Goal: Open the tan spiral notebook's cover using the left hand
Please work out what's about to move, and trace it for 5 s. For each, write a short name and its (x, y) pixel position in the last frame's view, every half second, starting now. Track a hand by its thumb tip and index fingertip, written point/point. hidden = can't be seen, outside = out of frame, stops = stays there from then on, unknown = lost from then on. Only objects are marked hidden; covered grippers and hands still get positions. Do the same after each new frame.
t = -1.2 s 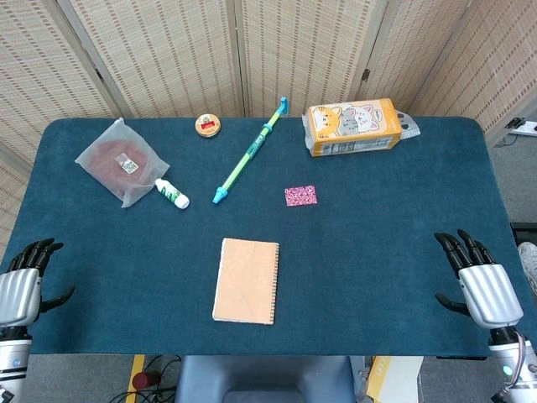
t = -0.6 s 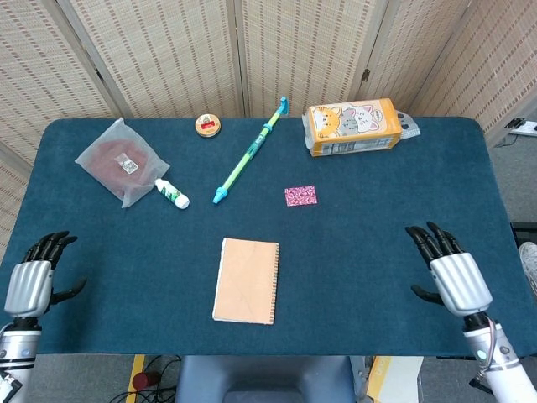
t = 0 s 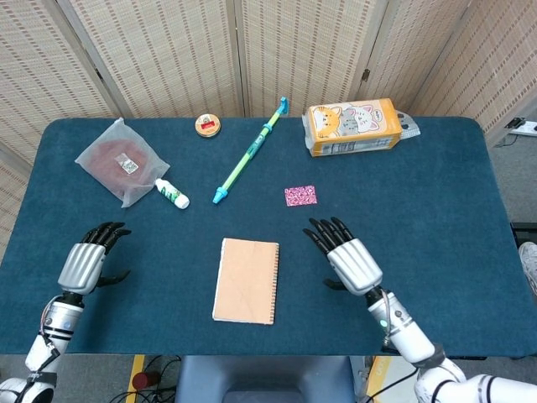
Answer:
tan spiral notebook: (246, 281) (246, 281) (244, 281) (238, 279) (229, 277) (227, 276) (226, 274) (226, 273) (225, 271) (225, 271) (220, 272)
left robot hand: (129, 271)/(131, 232) (155, 275)/(159, 233) (170, 277)/(175, 234) (181, 276)/(186, 236) (189, 271)/(196, 238) (194, 270)/(204, 239) (200, 275)/(211, 238) (202, 278)/(214, 237) (202, 279)/(217, 241) (199, 277)/(216, 251) (196, 271)/(211, 256)
right robot hand: (324, 281)/(304, 230) (299, 283)/(276, 235) (283, 283)/(259, 240) (269, 282)/(244, 242) (260, 280)/(235, 239) (257, 278)/(233, 235) (256, 277)/(231, 234) (255, 276)/(231, 233) (255, 276)/(229, 233) (255, 275)/(229, 232) (260, 274)/(232, 232)

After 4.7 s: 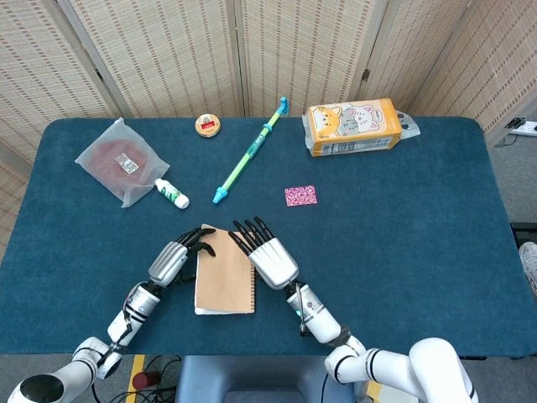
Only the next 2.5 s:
tan spiral notebook: (225, 271) (217, 272) (204, 276) (207, 281) (221, 283) (235, 287)
left robot hand: (198, 276)/(215, 255) (194, 267)/(208, 256) (194, 260)/(206, 258) (225, 263)/(234, 263) (255, 273)/(273, 251) (255, 273)/(264, 226)
right robot hand: (255, 275)/(229, 232) (263, 273)/(233, 232) (308, 249)/(287, 204) (356, 235)/(351, 184) (379, 229)/(385, 175) (389, 228)/(399, 172)

